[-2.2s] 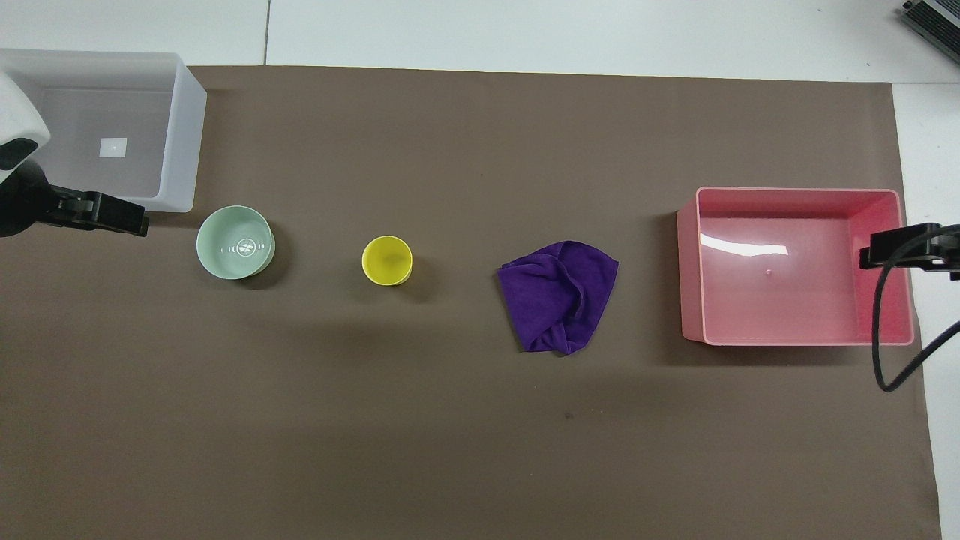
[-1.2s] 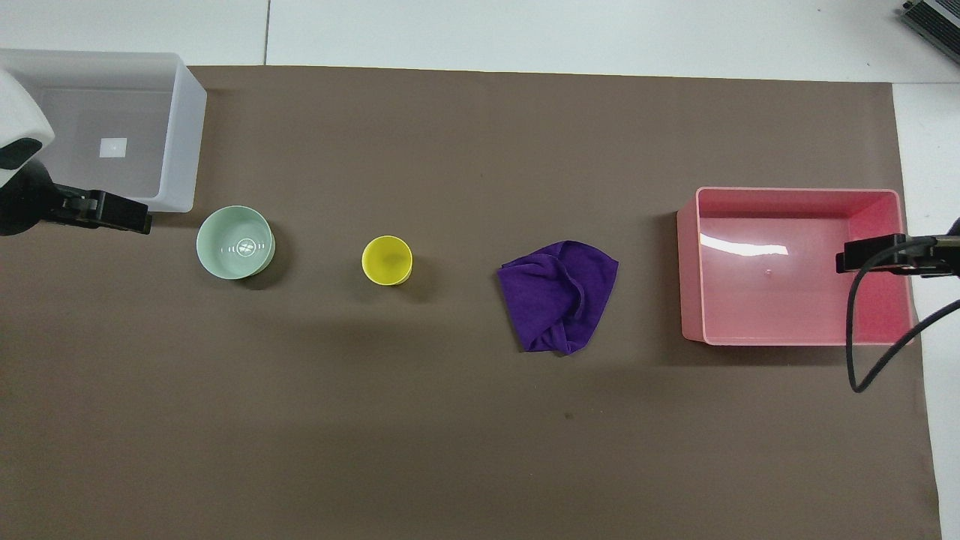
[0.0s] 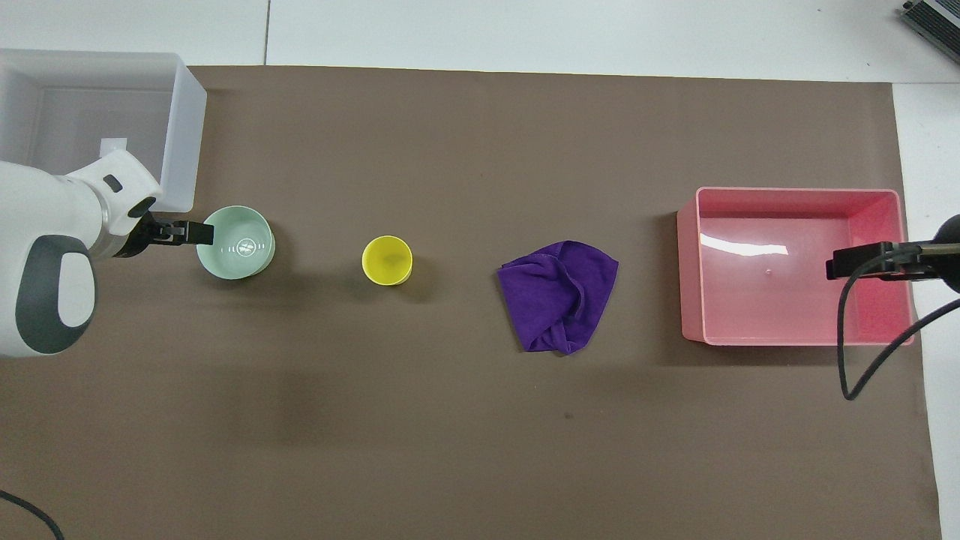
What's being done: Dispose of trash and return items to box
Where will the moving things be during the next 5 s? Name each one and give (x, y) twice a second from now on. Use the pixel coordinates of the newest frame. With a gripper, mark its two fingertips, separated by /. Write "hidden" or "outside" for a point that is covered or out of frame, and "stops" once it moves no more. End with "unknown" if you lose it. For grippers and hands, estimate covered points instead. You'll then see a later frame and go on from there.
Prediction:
pale green bowl: (235, 243) (235, 243) (233, 241) (215, 224) (166, 183) (106, 139) (83, 116) (88, 120) stops
purple cloth: (558, 295) (558, 295) (558, 295) (558, 295) (558, 295) (559, 295) (559, 294) (565, 293) (582, 293) (603, 296) (665, 301)
robot's left gripper: (209, 236)/(151, 233) (229, 241)/(179, 240) (212, 242)/(201, 242) (189, 227)/(187, 227) (135, 184)/(133, 184) (69, 139)/(67, 139) (52, 122)/(50, 122) (61, 133)/(59, 133) (63, 131)/(58, 132) (51, 110)/(23, 116) (101, 125)/(63, 128)
robot's right gripper: (908, 270)/(829, 269) (765, 244)/(697, 249) (654, 241)/(595, 249) (591, 250)/(539, 263) (584, 266)/(535, 279) (571, 272)/(545, 278) (554, 277)/(553, 277) (557, 269)/(556, 269) (574, 272)/(572, 272) (606, 275)/(604, 275) (692, 279)/(690, 278)

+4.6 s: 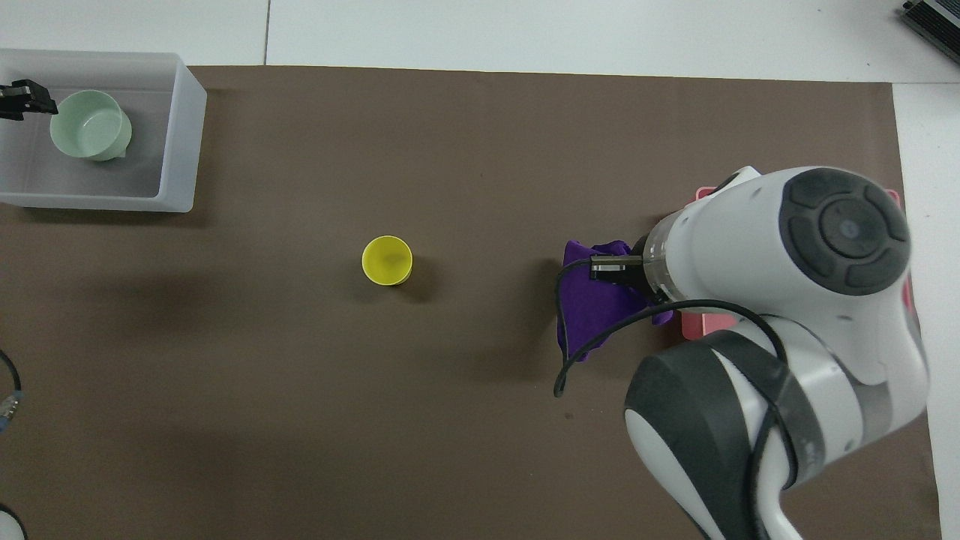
yellow cup: (387, 261) (387, 261) (387, 261) (387, 261) (387, 260) (383, 249) (318, 207) (187, 151) (84, 104) (65, 101) (73, 114)
purple cloth: (609, 297) (686, 303) (781, 306) (846, 307) (873, 291) (842, 270) (810, 266) (786, 268) (767, 270) stops
robot's left gripper: (50, 105)/(17, 111) (131, 144)/(90, 144) (269, 190)/(230, 188) (363, 233)/(326, 232) (382, 251)/(349, 250) (370, 250)/(367, 250) (302, 208)/(299, 208) (161, 146)/(158, 147) (53, 105)/(49, 106) (33, 100)/(30, 101) (50, 120)/(47, 121)
robot's right gripper: (625, 275)/(623, 275) (722, 282)/(720, 282) (855, 285)/(853, 285) (939, 289)/(937, 289) outside (924, 247)/(922, 247) (873, 247)/(871, 247) (827, 256)/(825, 256) (797, 255)/(790, 255) (809, 256)/(770, 256) (845, 253)/(783, 252)

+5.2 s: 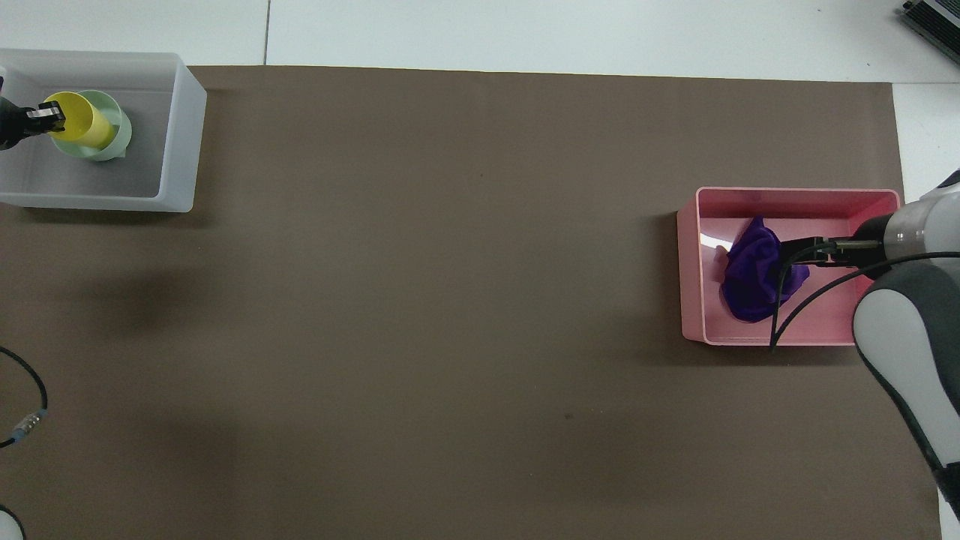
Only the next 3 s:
robot's left gripper: (55, 122)/(51, 124) (62, 112)/(30, 121) (79, 102)/(13, 105) (156, 166)/(86, 158) (138, 219)/(62, 209) (134, 230)/(57, 221) (127, 230)/(49, 226)
robot's right gripper: (847, 259)/(783, 257) (908, 257)/(834, 254) outside/(910, 255) outside/(924, 252) outside/(915, 254) stops

